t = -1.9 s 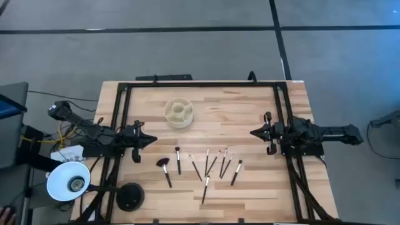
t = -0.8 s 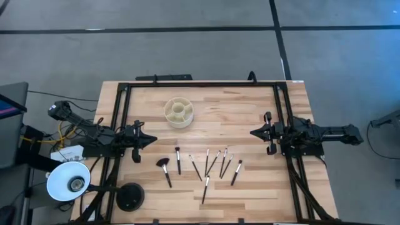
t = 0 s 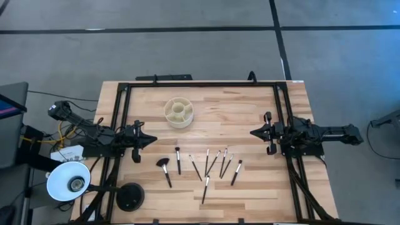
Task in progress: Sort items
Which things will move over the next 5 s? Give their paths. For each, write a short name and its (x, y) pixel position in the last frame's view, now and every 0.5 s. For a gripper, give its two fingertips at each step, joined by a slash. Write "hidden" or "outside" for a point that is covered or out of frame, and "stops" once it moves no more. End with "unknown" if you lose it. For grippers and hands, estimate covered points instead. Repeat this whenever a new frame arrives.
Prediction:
black fan makeup brush: (166, 172) (166, 172) (166, 172) (166, 172) (164, 173) (163, 173) (163, 173) (163, 172) (172, 157) (180, 142) (180, 141)
robot's left gripper: (157, 139)/(157, 139) (157, 139)/(157, 139) (167, 143)/(166, 151) (170, 163)/(168, 169) (169, 167)/(165, 172) (165, 176)/(160, 180) (166, 176)/(162, 180) (168, 174)/(167, 175) (178, 161)/(177, 163) (186, 142)/(186, 144) (186, 140)/(186, 142)
robot's right gripper: (250, 133)/(250, 133) (250, 133)/(250, 133) (250, 133)/(250, 133) (251, 130)/(251, 130) (251, 130)/(251, 130) (251, 130)/(251, 130) (251, 130)/(251, 130) (253, 128)/(253, 127) (251, 132)/(250, 124) (213, 145)/(212, 137) (191, 147)/(190, 140)

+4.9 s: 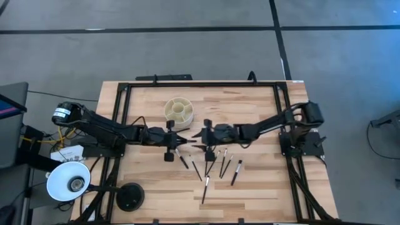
black fan makeup brush: (180, 141) (180, 141) (180, 141) (187, 127) (195, 113) (191, 118) (183, 122) (177, 124) (177, 124) (174, 117) (171, 113)
robot's left gripper: (186, 140)/(186, 142) (186, 140)/(186, 142) (186, 140)/(186, 142) (188, 135)/(188, 140) (183, 127)/(184, 133) (183, 124)/(184, 130) (183, 122)/(184, 127) (182, 121)/(183, 126) (182, 123)/(183, 126) (180, 114)/(181, 116) (174, 108)/(175, 110)
robot's right gripper: (192, 146)/(192, 139) (190, 144)/(189, 138) (190, 141)/(190, 140) (192, 133)/(192, 132) (208, 113)/(208, 111) (201, 123)/(201, 122) (188, 127)/(188, 125) (187, 128)/(188, 126) (187, 129)/(188, 124) (190, 133)/(193, 123) (204, 133)/(208, 124)

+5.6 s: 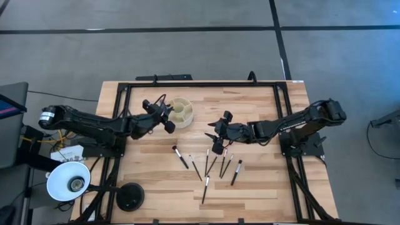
thin black makeup brush: (196, 167) (196, 167) (196, 167) (196, 167) (196, 167) (196, 167) (196, 162) (194, 155) (189, 138) (187, 120) (184, 111)
thin black makeup brush: (207, 163) (207, 163) (207, 163) (207, 163) (207, 163) (207, 163) (215, 148) (220, 134) (223, 126) stops
thin black makeup brush: (213, 163) (213, 163) (213, 163) (213, 163) (213, 163) (213, 163) hidden hidden (217, 156) (228, 157) (232, 157)
thin black makeup brush: (223, 162) (223, 162) (223, 162) (223, 162) (223, 162) (223, 162) (228, 162) (230, 162) stops
robot's left gripper: (171, 105)/(172, 107) (168, 105)/(170, 107) (164, 109)/(167, 111) (163, 108)/(168, 112) (169, 117)/(172, 123) (170, 122)/(173, 127) stops
robot's right gripper: (205, 133)/(208, 125) (205, 135)/(208, 127) (205, 135)/(208, 128) (205, 146)/(206, 138) (196, 158)/(197, 150) (190, 161)/(192, 153) (191, 157)/(191, 156) (188, 156)/(188, 156) (183, 135)/(183, 134) (189, 114)/(189, 114) (175, 107)/(175, 107)

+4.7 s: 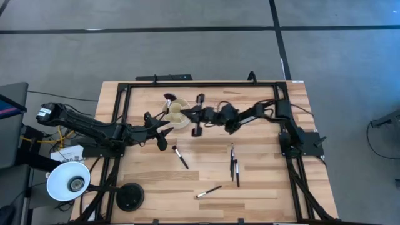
robot's right gripper: (180, 111)/(180, 111) (175, 106)/(175, 106) (174, 107)/(174, 107) (173, 110)/(174, 108) (171, 118)/(172, 112) (176, 115)/(178, 108) (203, 115)/(204, 110) (216, 121)/(218, 117) (215, 123)/(217, 119) stops

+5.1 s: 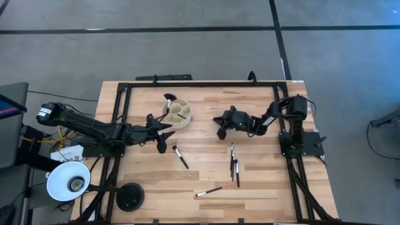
thin black makeup brush: (223, 122) (211, 126) (197, 132) (194, 133) (193, 133) (189, 126) (181, 119) (172, 118) stops
robot's left gripper: (172, 126)/(175, 132) (181, 133)/(182, 139) (184, 131)/(185, 139) (184, 132)/(185, 138) (185, 133)/(185, 134) (185, 131)/(185, 132) (176, 118)/(176, 118) (169, 121)/(169, 121) (168, 119)/(168, 120) (166, 116)/(167, 117) (164, 116)/(166, 117)
robot's right gripper: (213, 120)/(213, 120) (202, 126)/(202, 126) (187, 134)/(187, 133) (186, 133)/(186, 133) (186, 135)/(186, 133) (190, 124)/(188, 119) (201, 139)/(201, 133) (202, 150)/(202, 144) (201, 155)/(201, 148) (190, 157)/(190, 151) (179, 157)/(180, 151)

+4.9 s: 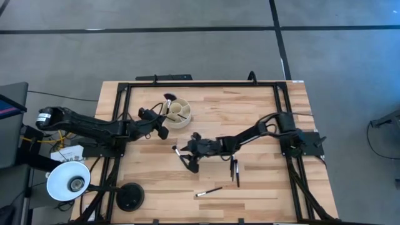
round-headed makeup brush: (181, 157) (182, 157) (186, 154) (188, 150) (191, 143) (195, 136) (184, 131) (174, 132) (171, 131) stops
robot's left gripper: (165, 115)/(166, 117) (163, 113)/(166, 116) (163, 112)/(166, 115) (167, 117)/(169, 120) (170, 123)/(172, 126) (174, 132)/(173, 137) (177, 131)/(178, 135) (177, 132)/(177, 137) (177, 133)/(177, 136) (177, 132)/(177, 134) (177, 130)/(177, 132)
robot's right gripper: (180, 156)/(180, 151) (176, 152)/(179, 145) (178, 152)/(180, 147) (179, 151)/(179, 149) (177, 142)/(177, 140) (191, 131)/(191, 129) (174, 131)/(173, 129) (166, 131)/(165, 129) (163, 132)/(163, 130) (163, 131)/(162, 126) (167, 136)/(167, 125)

